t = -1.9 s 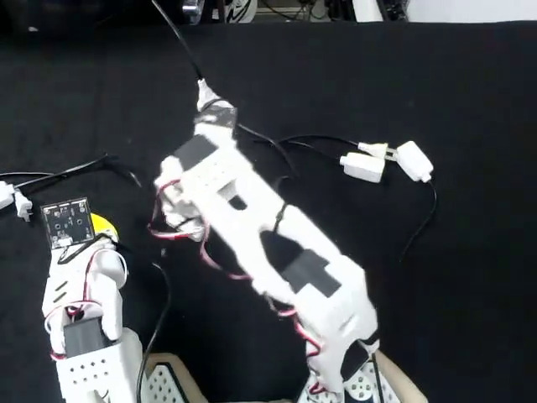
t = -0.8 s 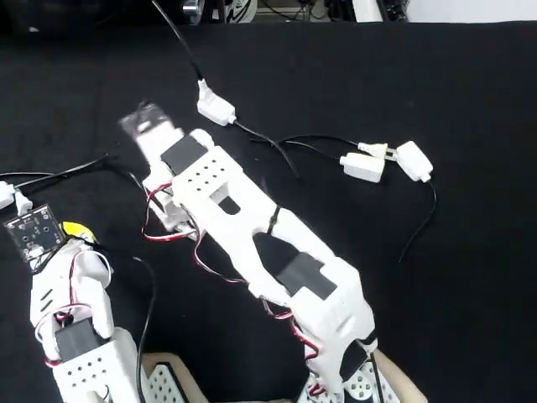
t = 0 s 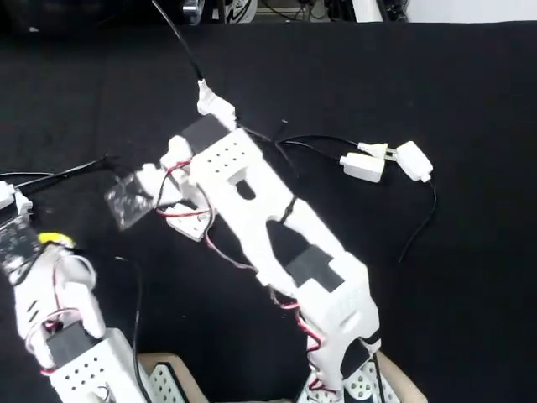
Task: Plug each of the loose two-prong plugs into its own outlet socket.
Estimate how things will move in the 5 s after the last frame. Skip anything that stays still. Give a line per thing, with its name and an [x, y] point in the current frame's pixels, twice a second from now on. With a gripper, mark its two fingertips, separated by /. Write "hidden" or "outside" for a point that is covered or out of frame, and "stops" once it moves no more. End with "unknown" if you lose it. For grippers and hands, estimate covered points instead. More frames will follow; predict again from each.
left gripper: [39, 235]/[34, 238] [20, 270]/[16, 274] [20, 270]/[16, 274] [66, 230]/[61, 232] [128, 212]/[122, 212] [161, 208]/[154, 208] [158, 211]/[151, 211] [147, 206]/[141, 206] [147, 203]/[140, 203] [114, 214]/[94, 216] [72, 226]/[35, 233]
right gripper: [208, 213]/[205, 189] [183, 224]/[176, 197] [181, 222]/[176, 196] [188, 214]/[185, 188] [191, 208]/[190, 181] [193, 211]/[191, 183] [190, 221]/[187, 193] [199, 214]/[198, 186] [183, 230]/[181, 202] [190, 242]/[188, 214] [205, 251]/[203, 224]

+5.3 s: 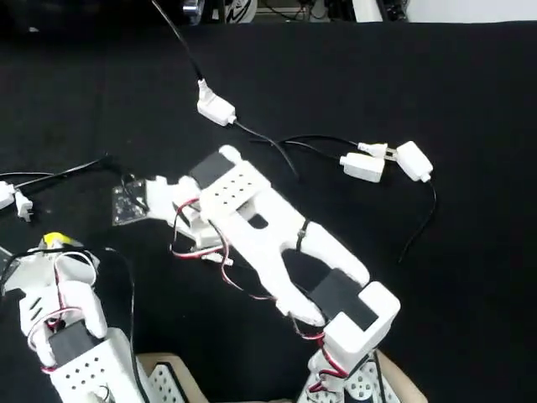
left gripper: [46, 234]/[0, 243] [46, 234]/[0, 243] [47, 238]/[0, 243] [41, 243]/[0, 252] [62, 228]/[22, 231] [120, 193]/[115, 194] [148, 203]/[139, 202] [152, 203]/[145, 202] [154, 199]/[148, 199] stops
right gripper: [213, 256]/[211, 230] [212, 267]/[211, 241] [223, 265]/[225, 239] [224, 257]/[225, 231] [220, 238]/[221, 212] [224, 240]/[227, 213] [225, 248]/[229, 220] [221, 270]/[226, 242] [220, 267]/[227, 238] [217, 264]/[228, 236] [215, 254]/[231, 229]

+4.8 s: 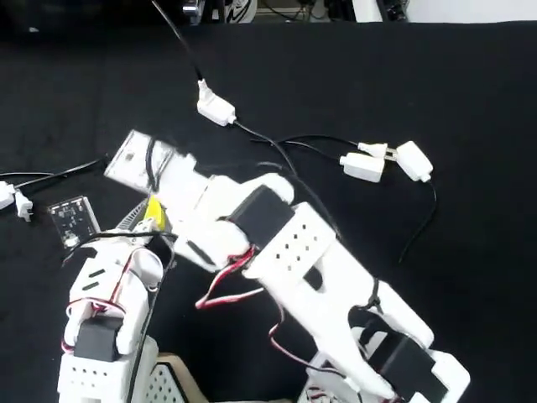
left gripper: [154, 196]/[149, 197] [156, 199]/[152, 200] [116, 189]/[112, 191] [149, 200]/[143, 200] [146, 200]/[140, 200] [133, 202]/[123, 202] [93, 226]/[61, 223] [54, 249]/[0, 243] stops
right gripper: [215, 259]/[229, 233] [216, 248]/[233, 224] [219, 247]/[241, 227] [207, 287]/[219, 260] [212, 293]/[223, 266] [203, 273]/[217, 249] [197, 257]/[214, 236] [190, 241]/[210, 223] [198, 216]/[223, 213] [190, 223]/[214, 222] [196, 216]/[217, 216]

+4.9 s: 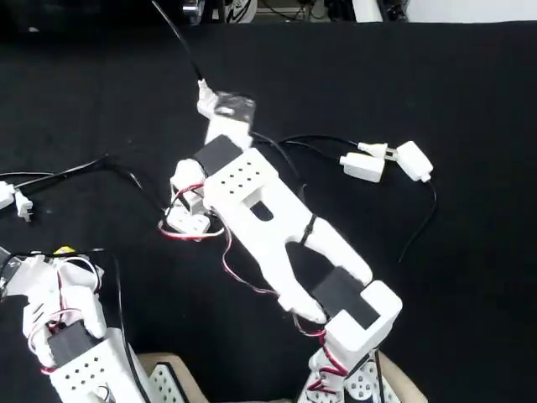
white socket with black cord: [187, 222] [187, 222] [187, 222] [187, 222] [187, 222] [189, 222] [190, 222] [192, 223] [193, 223] [197, 225] [201, 228]
left gripper: [55, 250]/[0, 243] [54, 250]/[0, 244] [53, 251]/[0, 246] [50, 253]/[0, 252] [47, 256]/[0, 259] stops
right gripper: [195, 214]/[219, 218] [204, 224]/[209, 207] [203, 228]/[195, 205] [196, 229]/[186, 207] [188, 232]/[181, 207] [188, 233]/[198, 208] [188, 233]/[199, 210] [189, 233]/[202, 213] [190, 233]/[202, 214] [192, 233]/[207, 217] [196, 234]/[212, 222]

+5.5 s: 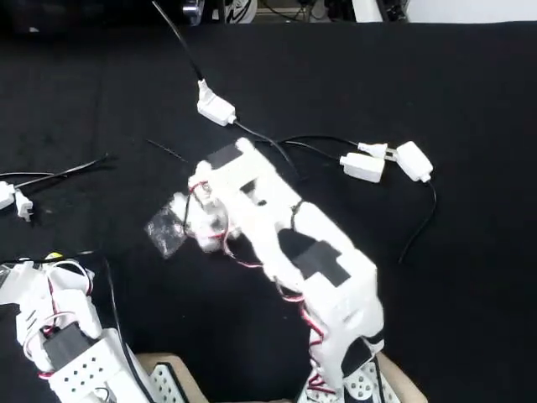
white socket with black cord: [206, 230] [196, 239] [199, 239] [199, 239] hidden hidden hidden hidden hidden hidden hidden
left gripper: [46, 256]/[0, 260] [49, 255]/[0, 259] [50, 254]/[0, 259] [133, 229]/[115, 231] [182, 227]/[176, 227] [206, 240]/[200, 238] [230, 253]/[225, 249] [217, 239]/[211, 237] [202, 233]/[196, 231] [214, 238]/[209, 236] [218, 239]/[212, 237]
right gripper: [199, 235]/[218, 226] [187, 235]/[211, 231] [222, 227]/[234, 208] [238, 232]/[242, 210] [247, 245]/[249, 221] [252, 262]/[253, 239] [257, 279]/[258, 257] [270, 273]/[271, 250] [269, 279]/[270, 256] [260, 285]/[260, 263] [252, 286]/[255, 264]

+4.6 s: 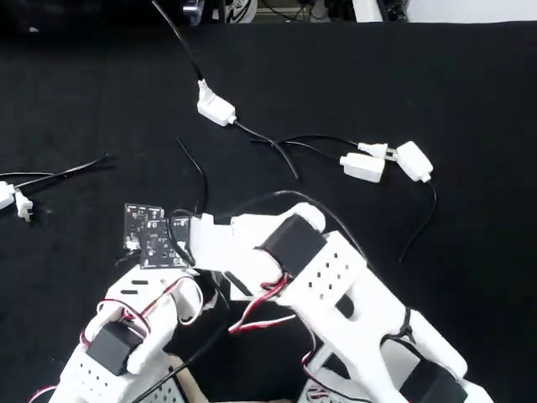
left gripper: [218, 239]/[212, 237] [218, 239]/[212, 237] [207, 230]/[202, 230] [166, 222]/[161, 223] [180, 230]/[174, 230] [171, 246]/[164, 244] [179, 236]/[172, 235] [198, 237]/[188, 236] [198, 225]/[180, 226] [223, 224]/[189, 233] [219, 236]/[196, 238]
right gripper: [258, 286]/[258, 264] [251, 286]/[254, 264] [271, 262]/[280, 241] [270, 247]/[284, 229] [275, 244]/[289, 227] [294, 233]/[310, 218] [291, 240]/[307, 225] [292, 241]/[308, 226] [291, 249]/[307, 233] [291, 249]/[307, 233] [295, 247]/[311, 232]

